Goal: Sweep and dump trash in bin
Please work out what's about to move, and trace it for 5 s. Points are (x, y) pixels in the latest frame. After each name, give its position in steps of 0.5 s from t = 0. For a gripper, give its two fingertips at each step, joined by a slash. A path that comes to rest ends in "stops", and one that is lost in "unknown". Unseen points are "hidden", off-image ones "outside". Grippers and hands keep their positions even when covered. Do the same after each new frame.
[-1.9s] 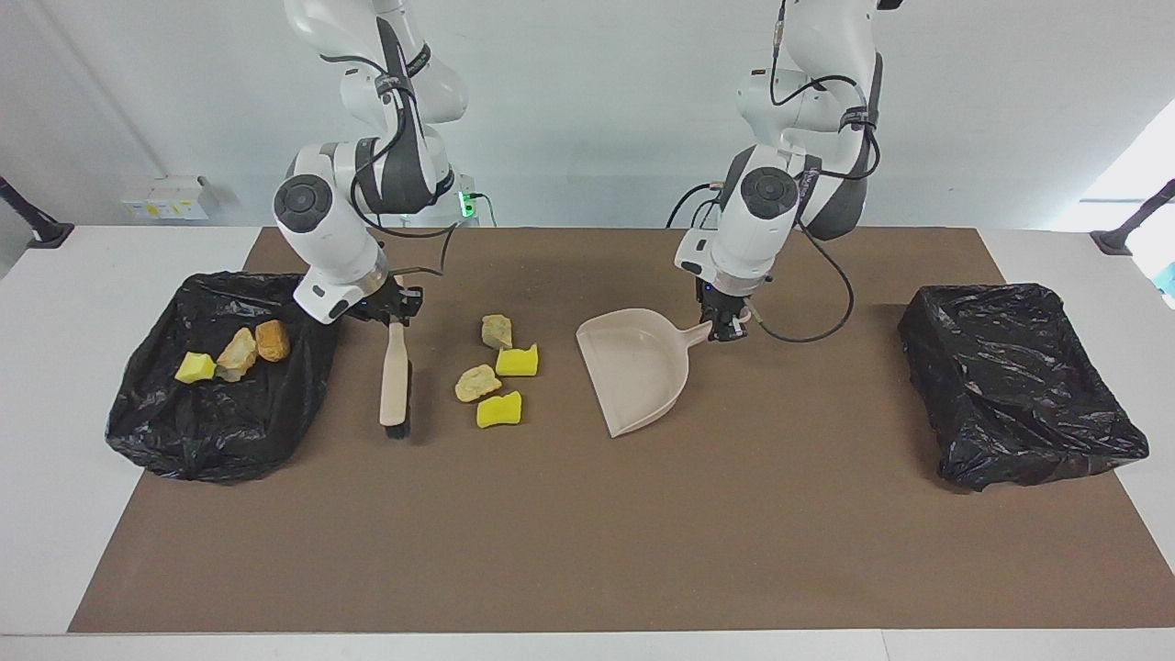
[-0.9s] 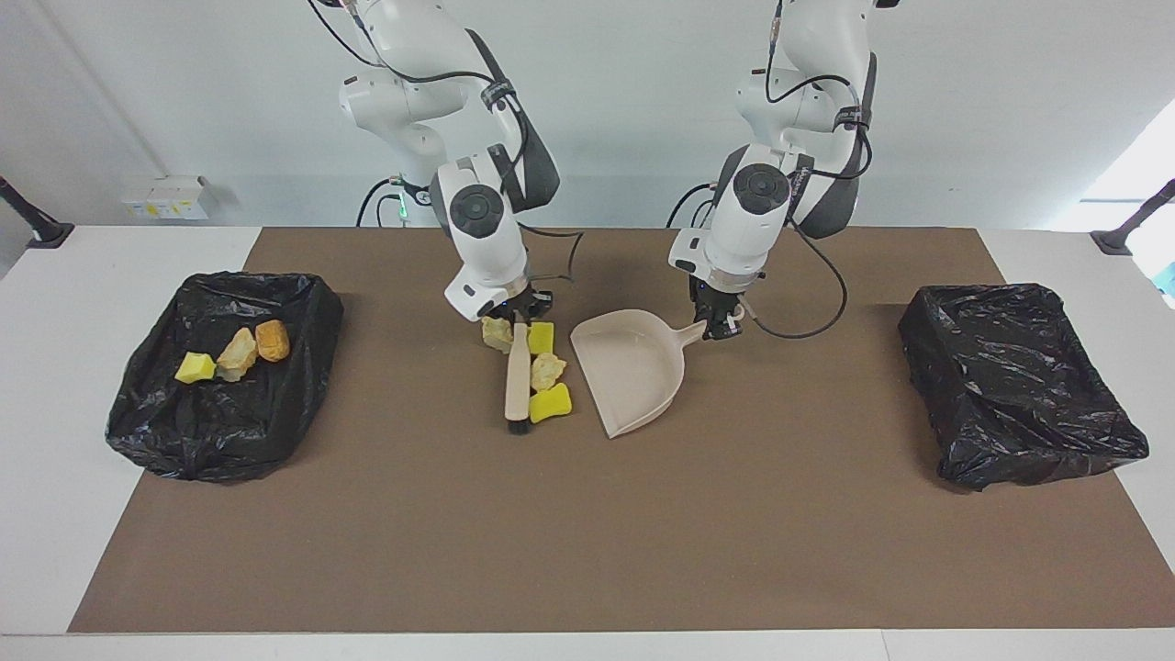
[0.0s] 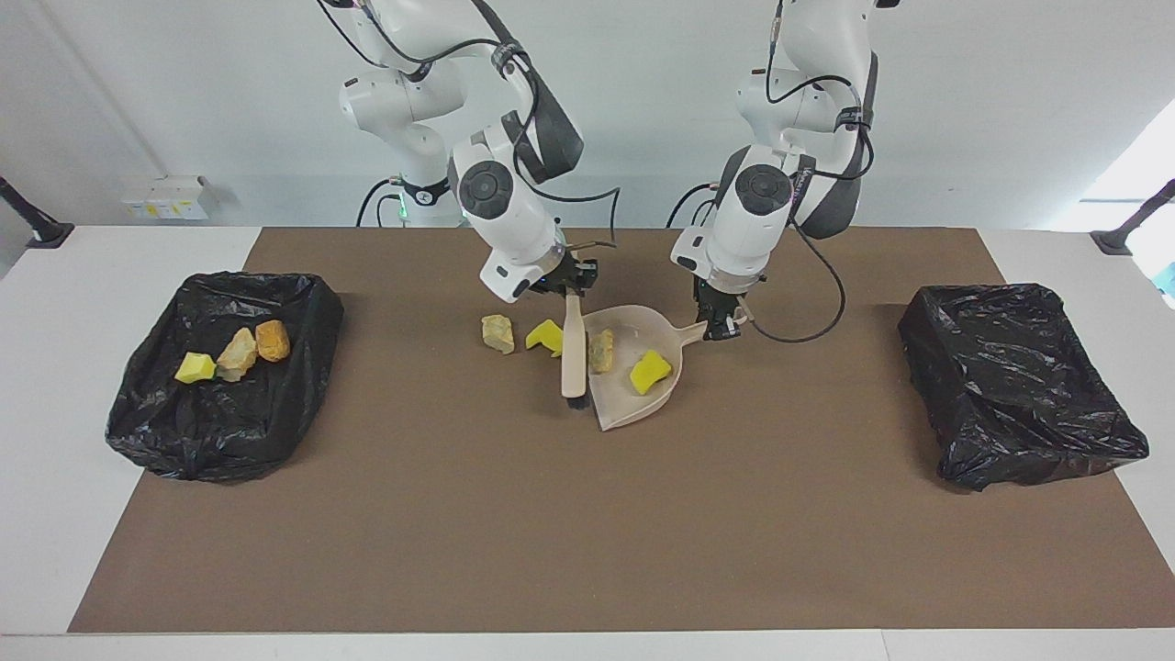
wooden-handled brush: (575, 345) (482, 338) (456, 318) (486, 318) (561, 330) (592, 332) (548, 325) (562, 313) (591, 296) (613, 282) (615, 281)
beige dustpan: (637, 362) (639, 354) (639, 353) (639, 353) (639, 353) (639, 354) (648, 370) (703, 379) (774, 381) (904, 357) (1024, 343)
yellow sponge: (547, 338) (549, 338) (549, 338) (549, 338) (611, 329) (625, 327) (628, 342) (677, 353) (742, 357) (866, 331) (980, 320)
yellow sponge: (650, 371) (646, 365) (646, 364) (646, 364) (646, 364) (653, 367) (671, 379) (730, 386) (804, 385) (929, 359) (1051, 345)
small croissant: (497, 332) (497, 332) (497, 332) (508, 334) (583, 352) (617, 356) (622, 377) (679, 390) (752, 397) (884, 371) (1003, 357)
small croissant: (602, 351) (608, 340) (610, 338) (611, 338) (634, 338) (644, 338) (653, 350) (705, 356) (771, 355) (892, 328) (1011, 315)
robot's left gripper: (703, 326)/(709, 340) (705, 326)/(710, 340) (705, 326)/(710, 340) (705, 326)/(710, 340) (705, 326)/(710, 340) (705, 325)/(710, 339) (714, 329)/(722, 342) (749, 333)/(760, 346) (834, 315)/(849, 327) (953, 285)/(969, 296) (1084, 267)/(1103, 279)
robot's right gripper: (569, 296)/(582, 294) (487, 286)/(500, 287) (465, 273)/(477, 275) (489, 273)/(502, 273) (563, 286)/(575, 286) (598, 287)/(611, 287) (548, 276)/(561, 277) (547, 271)/(560, 271) (586, 255)/(599, 255) (605, 247)/(617, 246) (604, 249)/(616, 248)

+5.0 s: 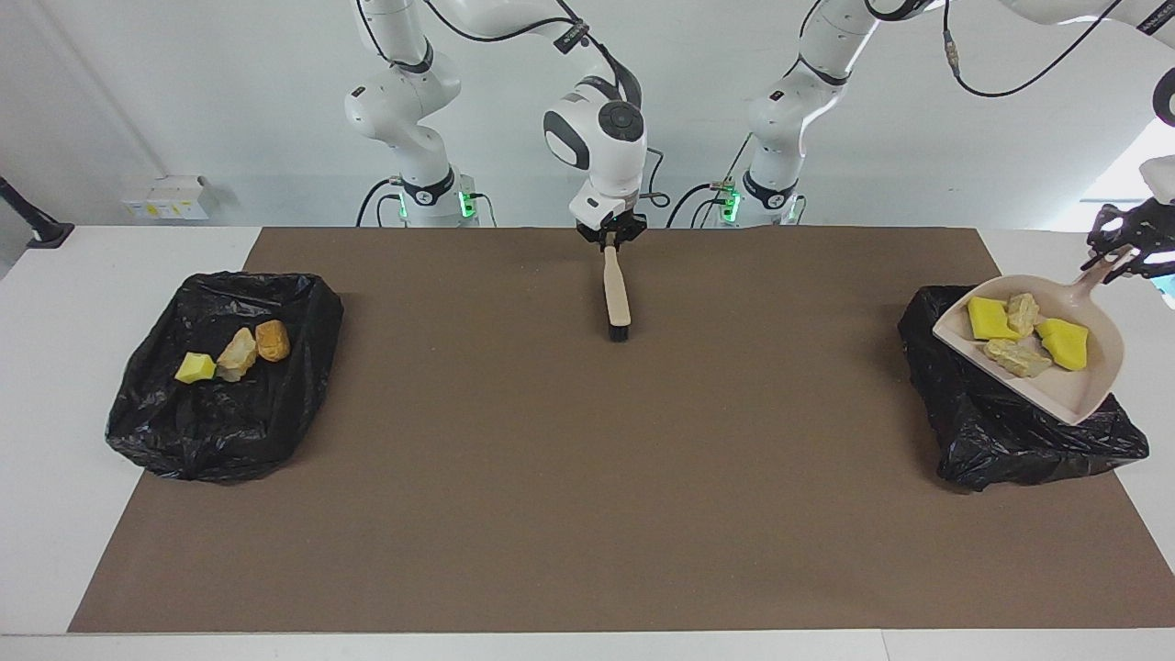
beige dustpan: (1035, 342) (1074, 339) (1085, 344) (1094, 338) (1109, 336) (1121, 332) (1125, 329) (1122, 329) (1102, 314) (1029, 322) (925, 359)
yellow sponge: (991, 319) (1017, 321) (992, 339) (971, 341) (968, 339) (967, 338) (967, 338) (967, 338) (967, 338) hidden hidden
yellow sponge: (1063, 343) (1099, 343) (1091, 354) (1083, 353) (1080, 357) (1075, 358) (1046, 376) (1026, 384) (1024, 384) hidden (1002, 387)
small croissant: (1015, 356) (1037, 363) (998, 396) (986, 406) stops
small croissant: (1023, 314) (1051, 313) (1022, 325) (978, 332) (976, 331) (975, 330) (975, 330) (975, 330) (975, 330) hidden hidden
robot's left gripper: (1093, 266)/(1112, 277) (1160, 262)/outside outside outside outside outside outside outside outside (1132, 236)/(1153, 250) (983, 265)/(1006, 275)
robot's right gripper: (604, 249)/(616, 249) (591, 241)/(632, 240) (557, 229)/(606, 226) (484, 238)/(540, 229) (362, 257)/(426, 247) (271, 259)/(338, 258) (251, 250)/(316, 254) (267, 236)/(333, 241) (275, 237)/(341, 240) stops

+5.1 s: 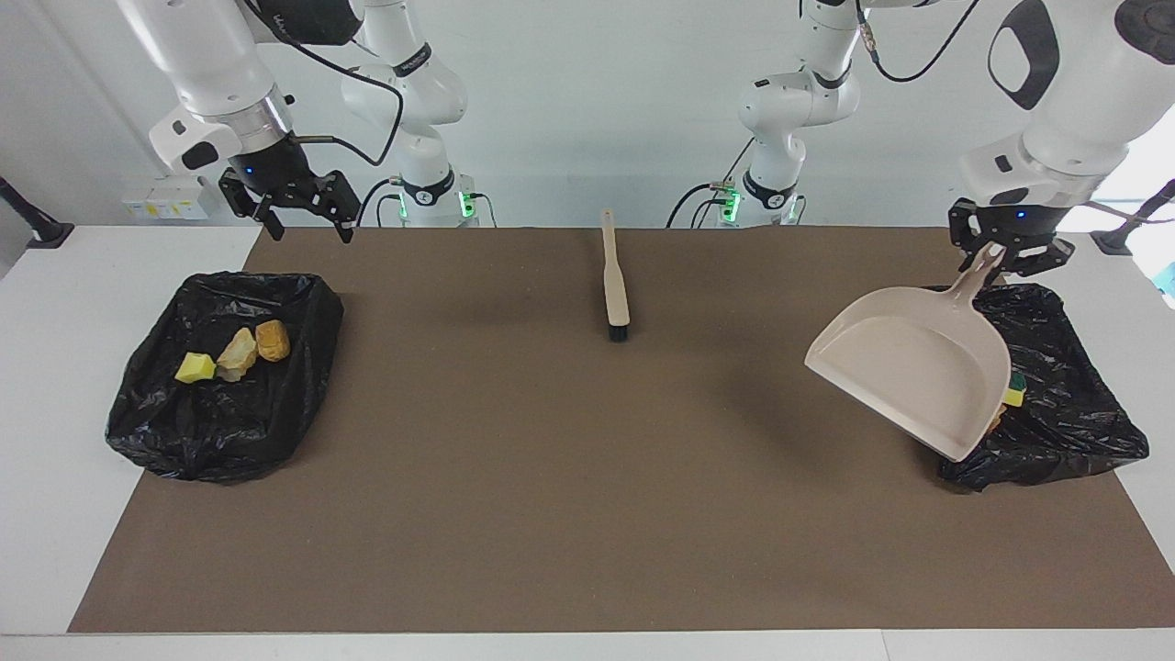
beige dustpan: (914, 364) (776, 400) (665, 429) (638, 447) stops
robot's left gripper: (968, 268)/(990, 278) (809, 304)/(830, 311) (675, 346)/(693, 350) (644, 369)/(661, 372) (639, 374)/(656, 376) (634, 372)/(666, 374) (695, 359)/(747, 356) (779, 333)/(835, 332) (828, 306)/(886, 307) (886, 269)/(948, 264) (894, 269)/(959, 267)

